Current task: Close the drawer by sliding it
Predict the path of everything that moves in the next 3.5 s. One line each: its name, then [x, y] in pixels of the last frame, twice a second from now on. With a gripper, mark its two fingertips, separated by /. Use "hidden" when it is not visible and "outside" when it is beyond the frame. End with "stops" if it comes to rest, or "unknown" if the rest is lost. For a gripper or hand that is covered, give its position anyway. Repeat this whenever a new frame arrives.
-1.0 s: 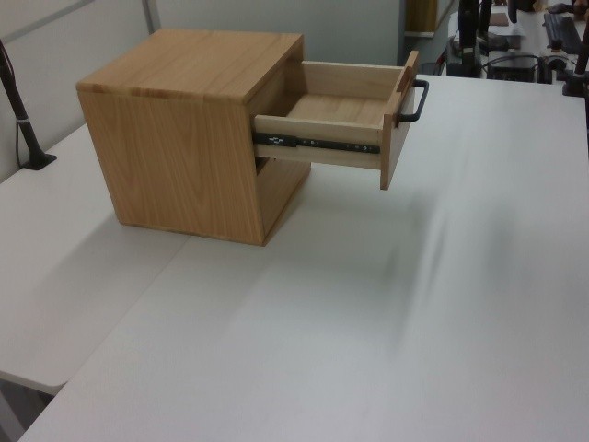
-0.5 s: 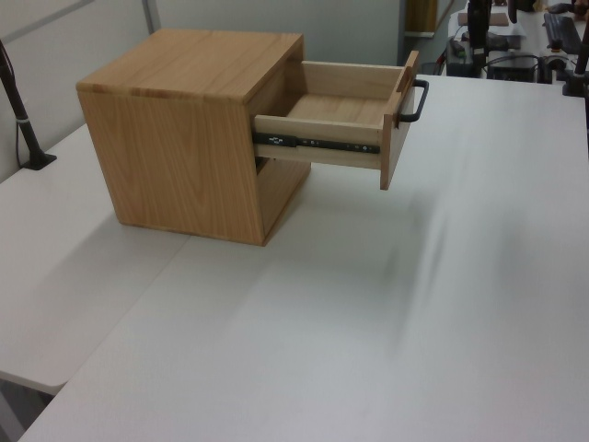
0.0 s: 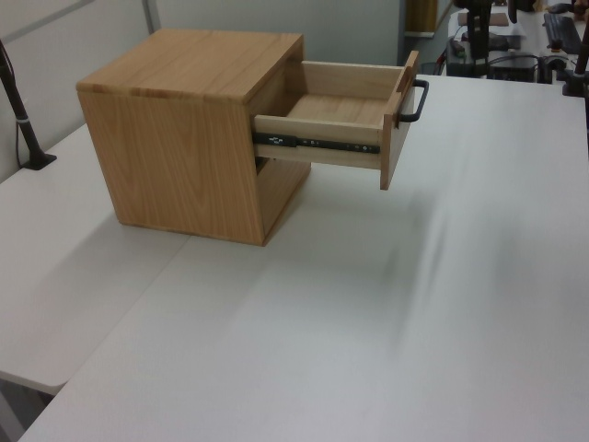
wooden drawer with black handle: [337, 118] [337, 118] [304, 115] [247, 110] [218, 108] stops
gripper: [482, 61]/[481, 74] [459, 96]/[459, 96] [400, 111]/[400, 111] [335, 109]/[335, 109] [295, 112]/[295, 112] [321, 102]/[321, 102] [426, 73]/[419, 83] [449, 55]/[436, 71]

